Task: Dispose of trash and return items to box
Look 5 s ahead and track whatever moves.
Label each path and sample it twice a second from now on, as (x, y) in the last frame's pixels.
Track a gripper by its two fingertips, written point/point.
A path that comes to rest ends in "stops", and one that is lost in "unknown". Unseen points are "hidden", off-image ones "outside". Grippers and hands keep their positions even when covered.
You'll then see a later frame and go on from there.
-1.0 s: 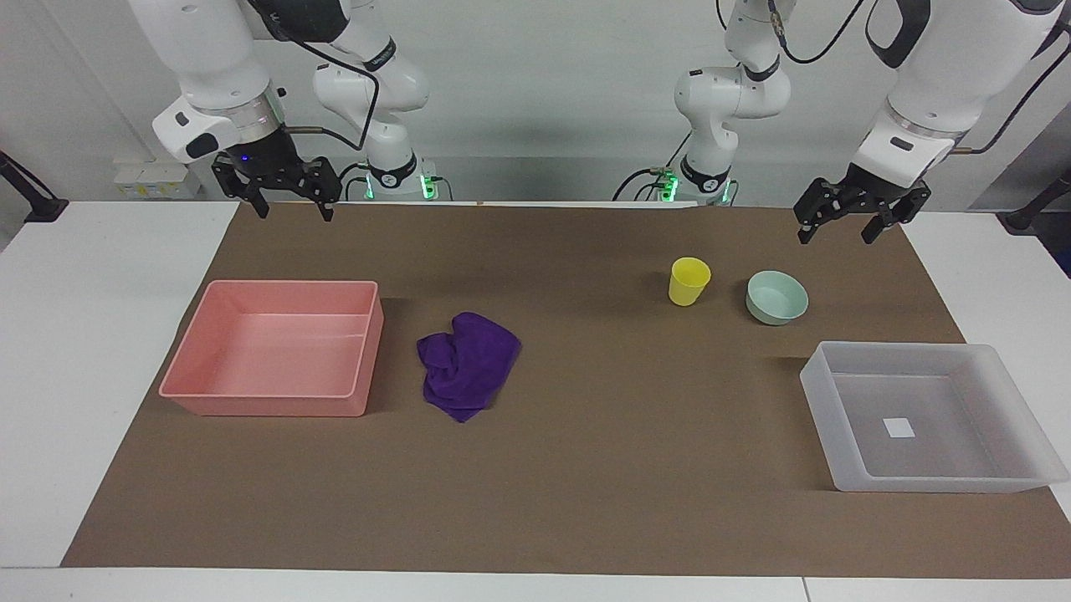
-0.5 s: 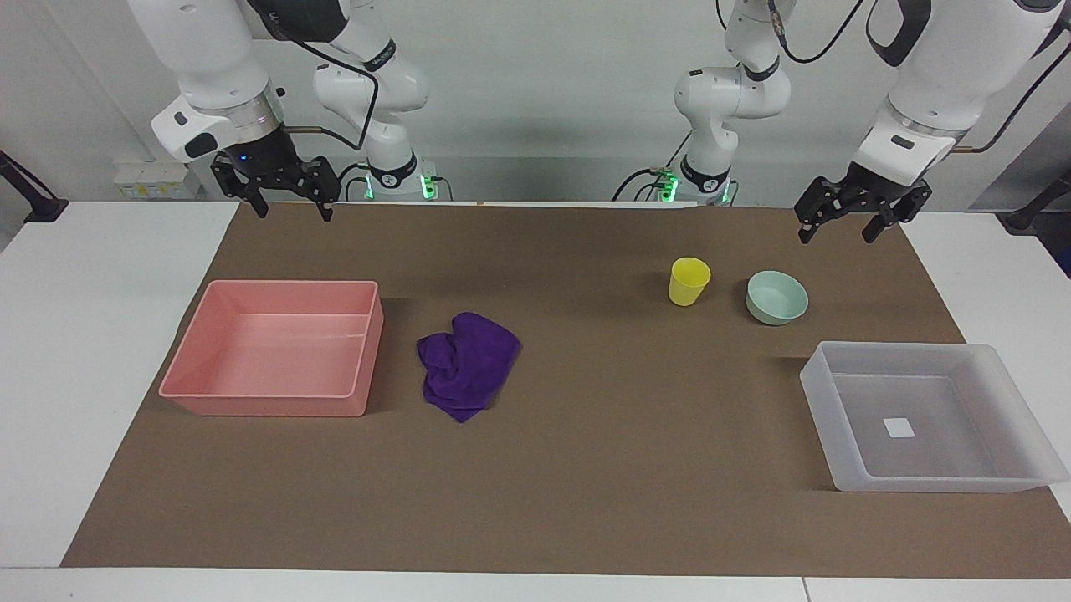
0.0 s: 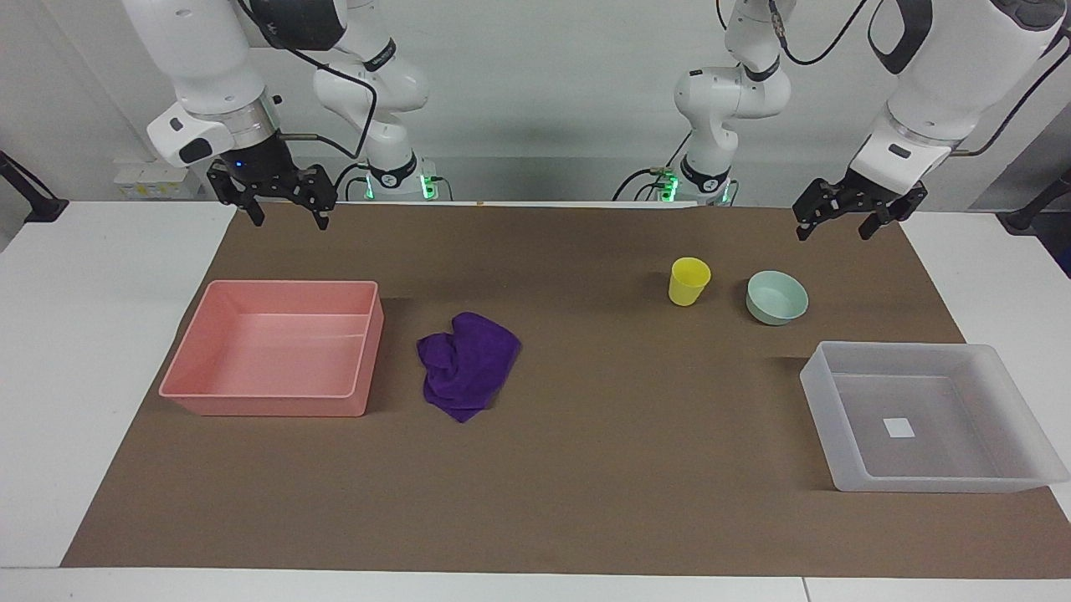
purple cloth: (467, 365) (467, 365) (467, 365) (467, 365) (466, 367) (457, 371) (417, 347) (348, 308) (311, 310) (320, 334) (326, 353)
pale green bowl: (776, 298) (776, 298) (776, 298) (776, 298) (776, 297) (774, 290) (808, 262) (881, 308) (929, 383) (903, 415) (895, 424)
robot's left gripper: (804, 236)/(861, 235) (807, 229)/(863, 227) (851, 232)/(900, 226) (830, 279)/(871, 276) (790, 296)/(820, 295) (789, 296)/(791, 296) (829, 261)/(830, 261) (906, 317)/(908, 317) (954, 379)/(955, 379) (917, 410)/(918, 410) (907, 417)/(934, 414)
robot's right gripper: (262, 220)/(322, 224) (291, 268)/(348, 270) (382, 314)/(434, 316) (425, 344)/(471, 346) (430, 349)/(474, 350) (446, 352)/(458, 353) (409, 326)/(413, 327) (331, 284)/(336, 285) (298, 287)/(302, 289) (291, 295)/(308, 303) (256, 267)/(302, 287)

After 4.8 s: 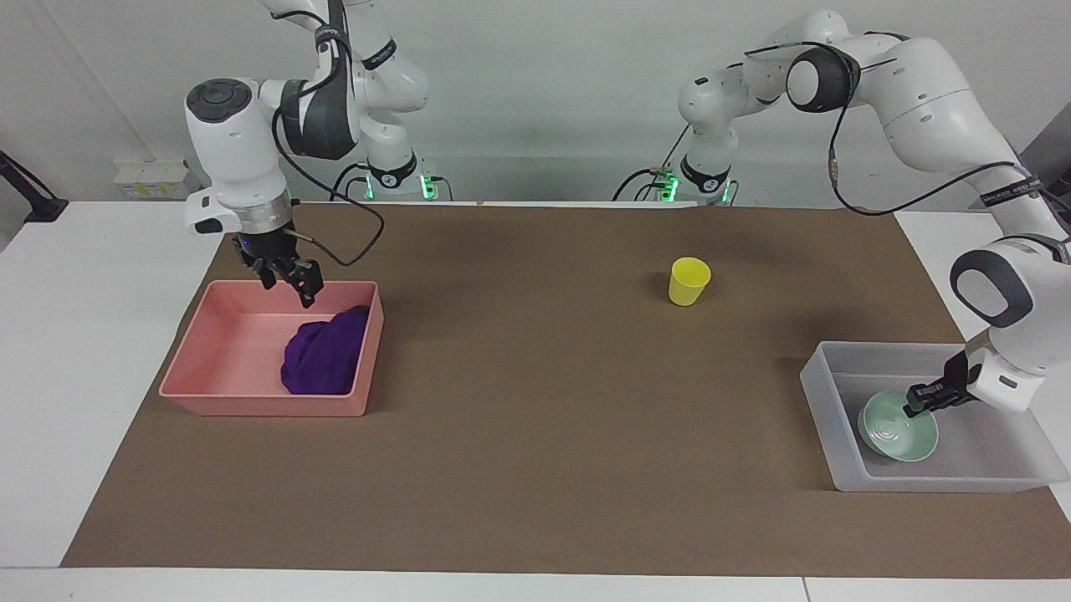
yellow cup: (688, 281) (688, 281) (688, 281) (688, 281) (689, 283) (695, 288) (795, 305) (884, 364) (899, 405) stops
robot's left gripper: (910, 414)/(920, 412) (922, 399)/(970, 395) (817, 298)/(870, 305) (717, 270)/(763, 280) (694, 286)/(721, 293) (706, 295)/(708, 295) (810, 299)/(812, 299) (924, 372)/(926, 372) (908, 407)/(910, 406) (905, 411)/(919, 407) (906, 365)/(958, 357)
robot's right gripper: (272, 287)/(307, 303) (246, 241)/(296, 258) (228, 215)/(284, 229) (236, 223)/(291, 236) stops

